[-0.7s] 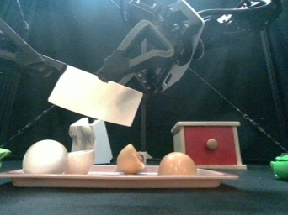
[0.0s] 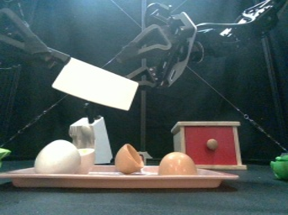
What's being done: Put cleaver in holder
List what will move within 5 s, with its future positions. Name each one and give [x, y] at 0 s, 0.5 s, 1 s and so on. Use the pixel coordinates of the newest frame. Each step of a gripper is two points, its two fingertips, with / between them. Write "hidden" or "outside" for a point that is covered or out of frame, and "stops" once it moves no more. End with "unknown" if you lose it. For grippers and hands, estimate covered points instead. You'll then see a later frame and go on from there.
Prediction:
toy cleaver with black handle: [90, 80] [96, 63] [95, 53] [80, 57] [66, 76] [64, 87] [66, 92] [67, 96] [67, 98] [66, 100] [66, 102]
left gripper: [53, 63]/[55, 56] [66, 49]/[68, 43] [74, 37]/[76, 33] [64, 38]/[68, 35] [54, 57]/[58, 54] [53, 69]/[57, 67] [56, 73]/[60, 71] [58, 78]/[63, 75] [58, 80]/[63, 77] [58, 82]/[62, 80] [58, 84]/[62, 82]
right gripper: [116, 59]/[122, 81] [125, 61]/[128, 73] [131, 64]/[132, 68] [133, 76]/[134, 79] [128, 95]/[129, 98] [125, 103]/[127, 105] [126, 103]/[127, 106] [126, 103]/[127, 106] [126, 103]/[127, 106] [126, 104]/[127, 106] [119, 112]/[121, 114]

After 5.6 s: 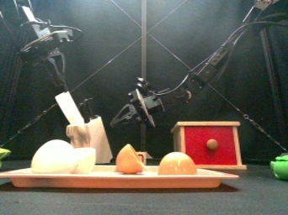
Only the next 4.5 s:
toy cleaver with black handle: [68, 105] [72, 107] [75, 109] [77, 109] [78, 110] [80, 115] [85, 123] [87, 126] stops
left gripper: [62, 87]/[66, 85] [65, 90]/[70, 88] [69, 91]/[73, 89] [71, 91]/[75, 89] [73, 93]/[77, 91] [76, 98]/[81, 97] [76, 100]/[87, 97] [76, 96]/[92, 91] [83, 86]/[97, 77] [99, 79]/[108, 65]
right gripper: [110, 124]/[112, 126] [110, 125]/[112, 127] [110, 125]/[112, 128] [108, 124]/[110, 127] [108, 127]/[109, 129] [108, 128]/[110, 131] [108, 128]/[110, 131] [108, 128]/[110, 130] [115, 122]/[117, 125] [132, 103]/[134, 106]

